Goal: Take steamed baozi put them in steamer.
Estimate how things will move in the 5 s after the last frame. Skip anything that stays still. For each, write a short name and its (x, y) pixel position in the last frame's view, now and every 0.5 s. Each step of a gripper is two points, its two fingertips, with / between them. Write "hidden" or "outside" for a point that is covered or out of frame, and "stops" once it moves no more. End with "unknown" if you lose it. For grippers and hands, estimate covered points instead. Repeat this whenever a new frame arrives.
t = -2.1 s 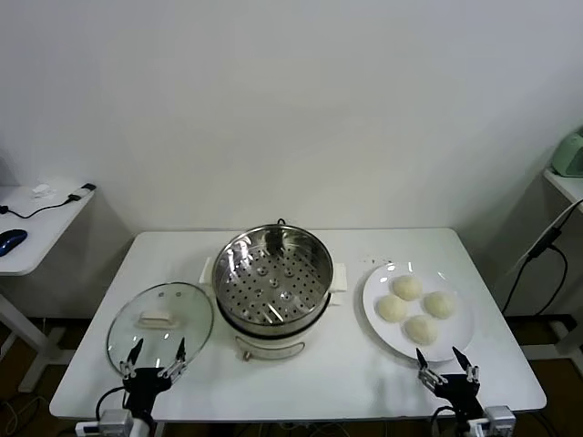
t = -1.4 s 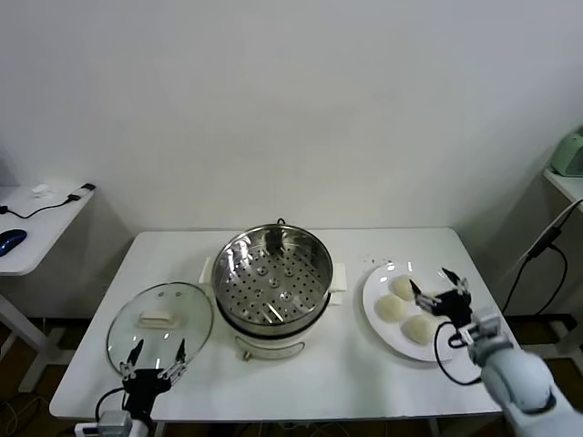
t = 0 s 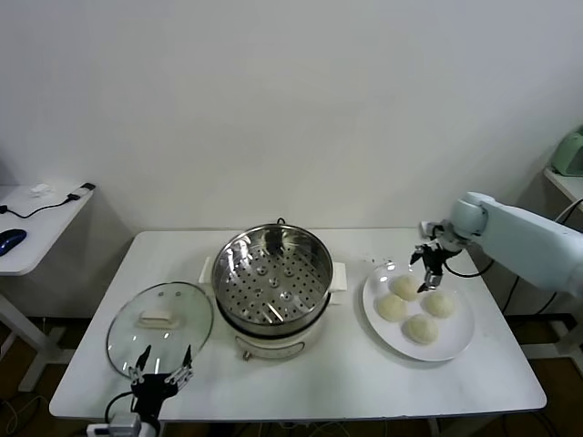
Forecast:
white steamed baozi: (406, 287) (406, 287) (405, 281) (353, 266) (300, 250) (284, 258) (277, 258) stops
robot's left gripper: (149, 343)/(188, 343) (152, 346)/(191, 346) (153, 347)/(192, 347) (152, 343)/(192, 343) (152, 345)/(193, 344) (151, 347)/(192, 346) (151, 346)/(191, 345) (154, 345)/(194, 344) (156, 341)/(197, 340) (161, 347)/(201, 347) (158, 351)/(198, 350)
robot's right gripper: (411, 269)/(418, 297) (405, 273)/(410, 297) (404, 262)/(409, 283) (345, 215)/(360, 237) (284, 250)/(311, 260) (270, 257)/(295, 259) (262, 256)/(294, 260) (286, 230)/(320, 240) (388, 249)/(409, 280) (404, 287)/(414, 318) (392, 291)/(397, 321)

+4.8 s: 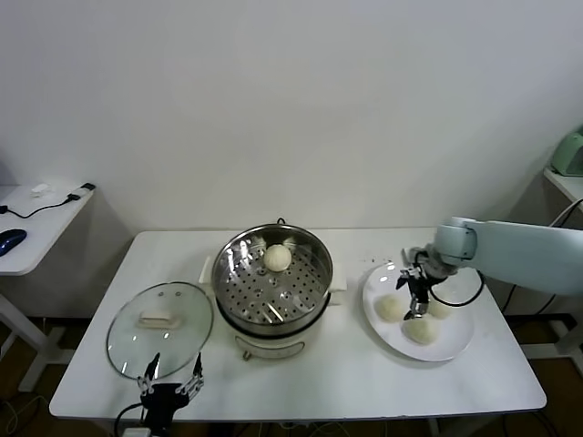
white steamed baozi: (391, 308) (390, 308) (388, 286) (346, 235) (268, 253) (246, 276) stops
robot's right gripper: (397, 291)/(403, 321) (390, 297)/(394, 321) (392, 272)/(396, 292) (331, 217)/(335, 239) (262, 250)/(265, 274) (245, 266)/(248, 290) (252, 252)/(258, 284) (365, 239)/(376, 272) (426, 293)/(436, 328) (428, 312)/(435, 346) (420, 315)/(426, 344)

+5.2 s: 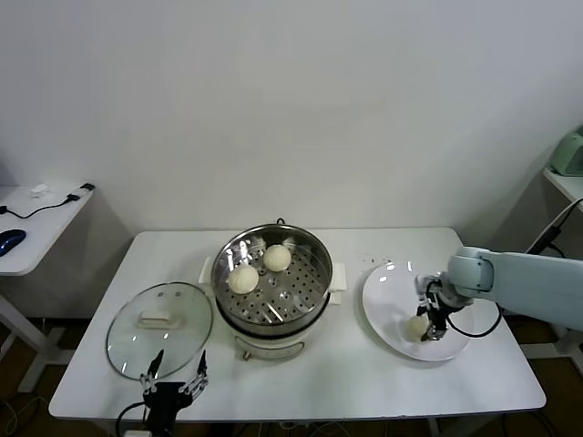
white steamed baozi: (420, 328) (413, 292) (321, 237) (281, 287) (271, 304) (268, 308) stops
white steamed baozi: hidden (439, 304) (439, 304) (439, 304) (439, 304) (439, 304) (439, 304) (439, 304) (439, 304) (439, 304) (434, 292)
robot's right gripper: (420, 318)/(424, 342) (406, 277)/(414, 300) (308, 232)/(327, 252) (269, 285)/(297, 290) (258, 309)/(285, 309) (251, 305)/(289, 306) (319, 234)/(351, 256) (430, 258)/(449, 289) (446, 280)/(458, 310) (438, 289)/(447, 318) (437, 288)/(443, 309)

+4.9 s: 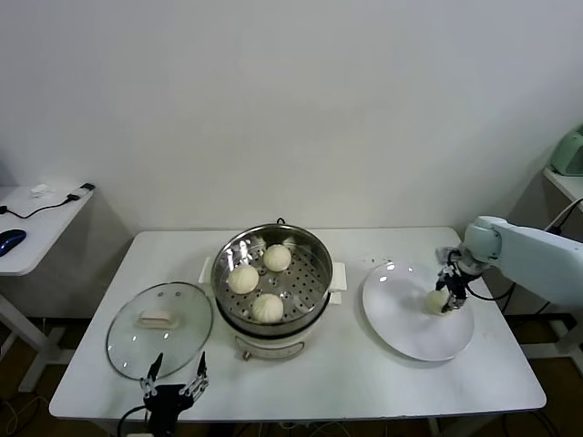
white steamed baozi: (440, 301) (410, 256) (373, 263) (337, 271) (301, 279) stops
robot's left gripper: (161, 351)/(202, 349) (163, 345)/(205, 344) (168, 339)/(210, 339) (167, 336)/(209, 336) (167, 336)/(209, 336) (168, 335)/(210, 336) (170, 333)/(211, 334) (162, 323)/(203, 324) (154, 321)/(196, 323) (123, 303)/(165, 313) (135, 311)/(155, 328)
robot's right gripper: (439, 292)/(445, 313) (407, 247)/(412, 268) (324, 226)/(329, 250) (302, 257)/(308, 280) (302, 264)/(309, 292) (293, 250)/(300, 282) (288, 173)/(279, 206) (364, 163)/(339, 187) (424, 228)/(392, 239) (434, 315)/(400, 319) (442, 324)/(407, 325)

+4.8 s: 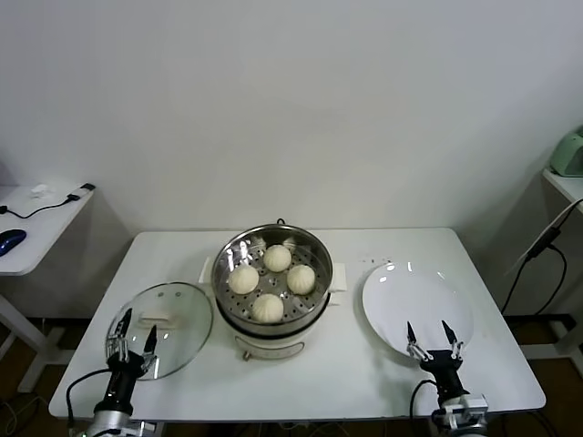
glass lid with cream handle: (159, 330) (159, 330) (159, 330) (158, 329) (157, 323) (158, 296) (159, 270) (224, 270) (265, 272) (274, 275) (272, 276)
robot's left gripper: (130, 306)/(158, 322) (137, 311)/(152, 328) (143, 299)/(154, 317) (150, 299)/(155, 308) (150, 304)/(151, 306) (115, 286)/(117, 287) (138, 243)/(139, 245) (210, 235)/(211, 238) (261, 238)/(262, 241) (271, 241)/(271, 243) (269, 243)/(269, 245)
robot's right gripper: (439, 322)/(404, 324) (446, 327)/(411, 327) (451, 332)/(415, 331) (446, 331)/(411, 331) (448, 330)/(412, 331) (449, 327)/(412, 328) (446, 325)/(409, 327) (443, 325)/(407, 327) (446, 327)/(409, 328) stops

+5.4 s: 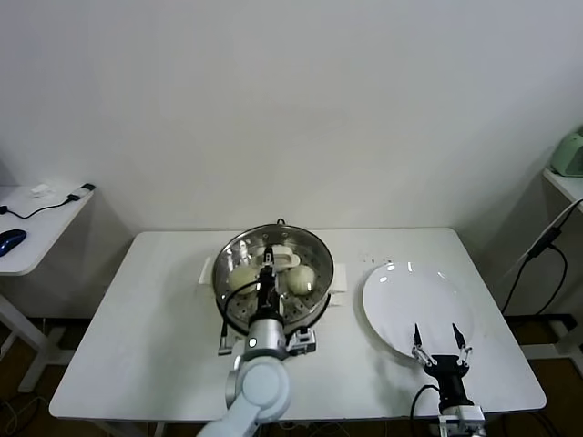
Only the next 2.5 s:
robot's left gripper: (271, 245)/(271, 247) (268, 239)/(270, 249) (263, 230)/(273, 256) (226, 229)/(260, 252) (136, 264)/(178, 270) (127, 296)/(166, 298)

